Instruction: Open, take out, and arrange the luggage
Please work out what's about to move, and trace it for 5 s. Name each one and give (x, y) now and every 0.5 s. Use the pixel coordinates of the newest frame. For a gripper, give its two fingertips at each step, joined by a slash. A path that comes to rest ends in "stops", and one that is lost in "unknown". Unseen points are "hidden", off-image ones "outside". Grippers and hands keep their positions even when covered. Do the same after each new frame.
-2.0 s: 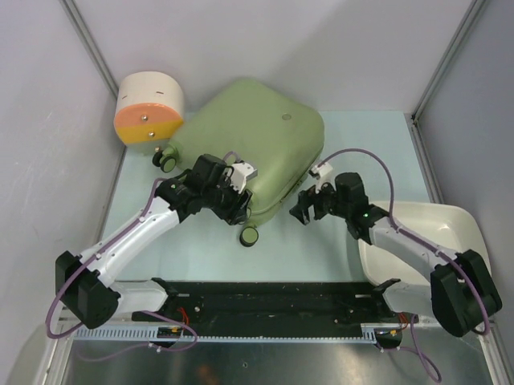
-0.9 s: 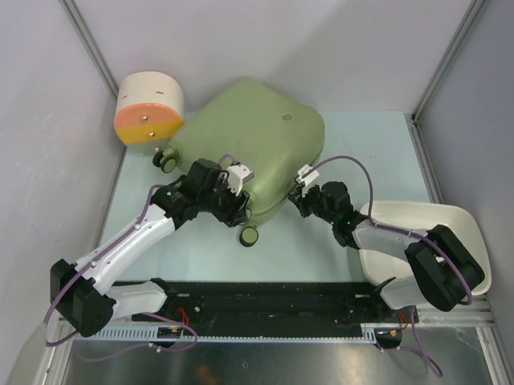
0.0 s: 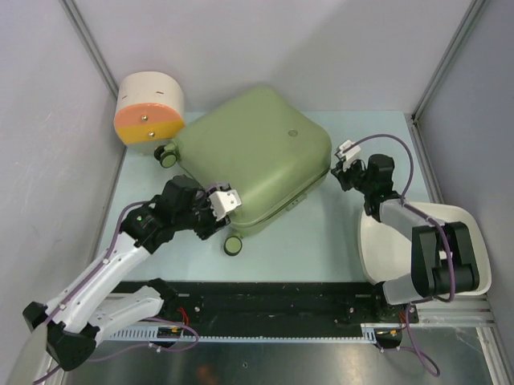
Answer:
green hard-shell suitcase: (251, 161) (251, 163) (251, 163) (251, 163) (262, 168) (259, 168) (252, 170) stops
robot's left gripper: (217, 212)/(223, 227) (212, 215)/(217, 231) (211, 208)/(220, 235) (182, 180)/(206, 181) (200, 176)/(220, 172) (214, 130)/(233, 133) (231, 129)/(249, 137) (200, 150)/(221, 156) (183, 162)/(205, 162) (167, 180)/(186, 169) (160, 182)/(177, 167)
robot's right gripper: (333, 170)/(333, 170) (329, 147)/(329, 147) (319, 138)/(327, 131) (314, 131)/(324, 130) (319, 158)/(327, 159) (324, 183)/(332, 183) (293, 224)/(300, 220) (294, 235)/(303, 224) (295, 235)/(303, 222) (300, 223)/(300, 223) (305, 221)/(305, 221)

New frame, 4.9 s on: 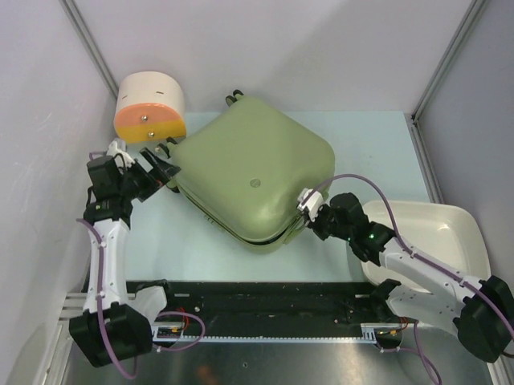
green hard-shell suitcase: (252, 172) (252, 172) (252, 172) (253, 171) (253, 170) (257, 169) (264, 166) (272, 164) stops
robot's left gripper: (160, 183)/(177, 168) (155, 162)/(170, 143) (171, 155)/(184, 137) (174, 151)/(181, 141) (177, 147)/(184, 137) (178, 144)/(186, 134) (179, 139)/(188, 130) (195, 136)/(205, 128) (182, 154)/(198, 141) (167, 167)/(182, 154) (169, 168)/(186, 158)
robot's right gripper: (305, 221)/(305, 221) (305, 220)/(305, 220) (313, 214)/(313, 214) (338, 195)/(338, 195) (347, 168)/(347, 168) (329, 149)/(329, 149) (322, 139)/(326, 132) (349, 121)/(367, 105) (353, 152)/(374, 137) (295, 259)/(294, 227) (247, 260)/(246, 232)

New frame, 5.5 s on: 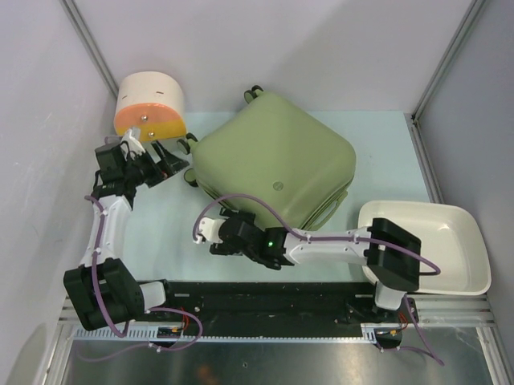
green hard-shell suitcase: (272, 167) (283, 150) (300, 137) (308, 134) (308, 134) (308, 134) (308, 134) (312, 135) (331, 139) (355, 145) (356, 146)
robot's left gripper: (171, 172)/(187, 163) (172, 170)/(187, 162) (186, 172)/(202, 165) (222, 172)/(239, 170) (222, 168)/(239, 167) (221, 164)/(238, 164) (219, 166)/(237, 166) (221, 170)/(238, 168) (254, 159)/(270, 158) (281, 151)/(296, 152) (240, 144)/(256, 154)
robot's right gripper: (231, 236)/(237, 214) (255, 214)/(255, 214) (335, 179)/(335, 179) (382, 200)/(382, 200) (391, 163)/(407, 157) (395, 153)/(407, 154) (384, 152)/(394, 153) (386, 152)/(386, 152) (409, 164)/(409, 164) (431, 173)/(440, 177) (430, 149)/(460, 151)

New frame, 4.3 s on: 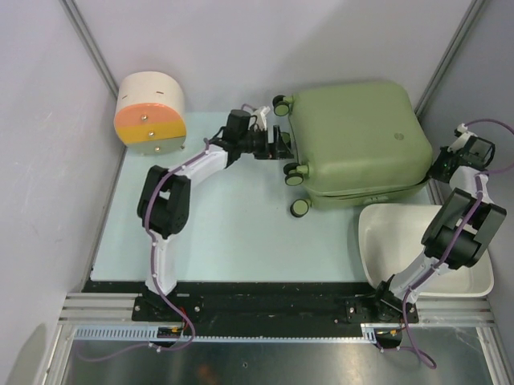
green hard-shell suitcase: (355, 145) (356, 146) (356, 146) (356, 146) (359, 145) (363, 141) (362, 135) (357, 123) (352, 112) (356, 109) (360, 106)
robot's left gripper: (278, 155)/(293, 155) (250, 141)/(266, 144) (271, 169)/(282, 191) (288, 170)/(298, 188) (293, 170)/(298, 182) (294, 133)/(301, 141) (285, 118)/(297, 126) (237, 124)/(258, 117) (278, 160)/(299, 155) (304, 160)/(307, 160) (307, 157)/(311, 158)
robot's right gripper: (431, 173)/(431, 173) (437, 159)/(464, 166) (394, 156)/(422, 146) (371, 187)/(391, 169) (364, 199)/(380, 180) (356, 205)/(372, 185) (340, 150)/(364, 134) (342, 85)/(372, 72) (340, 44)/(371, 32) (358, 32)/(390, 20) (392, 28)/(424, 18)

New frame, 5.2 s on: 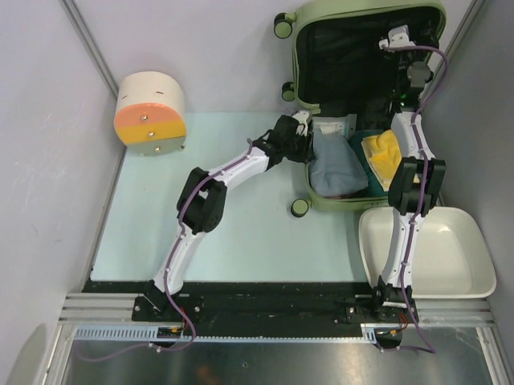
green hard-shell suitcase: (362, 105) (359, 107) (359, 107) (359, 107) (359, 107) (359, 107) (359, 107) (351, 106) (337, 105) (305, 109) (268, 115)
robot's left gripper: (307, 155)/(316, 158) (304, 152)/(323, 158) (304, 157)/(322, 161) (300, 179)/(320, 191) (346, 237)/(367, 247) (336, 223)/(358, 232) (282, 144)/(305, 144) (299, 157)/(309, 157) (281, 151)/(281, 151) (222, 155)/(222, 155) (206, 169)/(214, 166)
robot's right gripper: (398, 31)/(430, 21) (388, 60)/(419, 47) (385, 62)/(416, 47) (386, 66)/(417, 51) (383, 75)/(414, 61) (386, 85)/(416, 71) (374, 83)/(403, 68) (365, 68)/(395, 52) (348, 57)/(376, 41) (321, 48)/(348, 30) (302, 54)/(326, 35)

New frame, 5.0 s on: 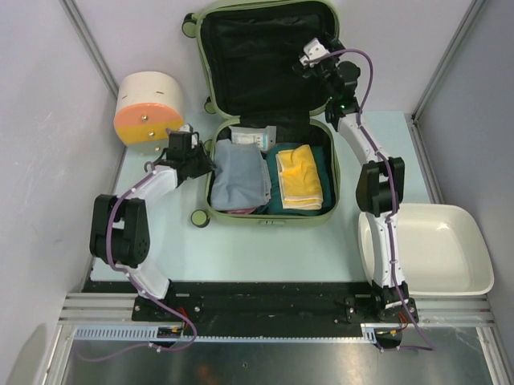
white plastic tub: (426, 249) (426, 249) (426, 249) (426, 249) (426, 249) (409, 218) (399, 202) (395, 199) stops
robot's left gripper: (206, 169)/(214, 166) (180, 143)/(204, 136) (172, 154)/(200, 158) (182, 168)/(207, 172) (191, 170)/(214, 171) (201, 154)/(222, 156) (218, 153)/(236, 159) (239, 159)/(256, 168) (246, 154)/(260, 166) (272, 140)/(284, 156) (251, 143)/(266, 156)
robot's right gripper: (302, 53)/(326, 35) (329, 84)/(356, 62) (376, 199)/(405, 189) (359, 233)/(383, 224) (357, 243)/(368, 239) (361, 239)/(361, 239) (378, 239)/(378, 239) (397, 253)/(393, 228) (367, 200)/(379, 175) (312, 167)/(325, 163) (305, 162)/(317, 160)

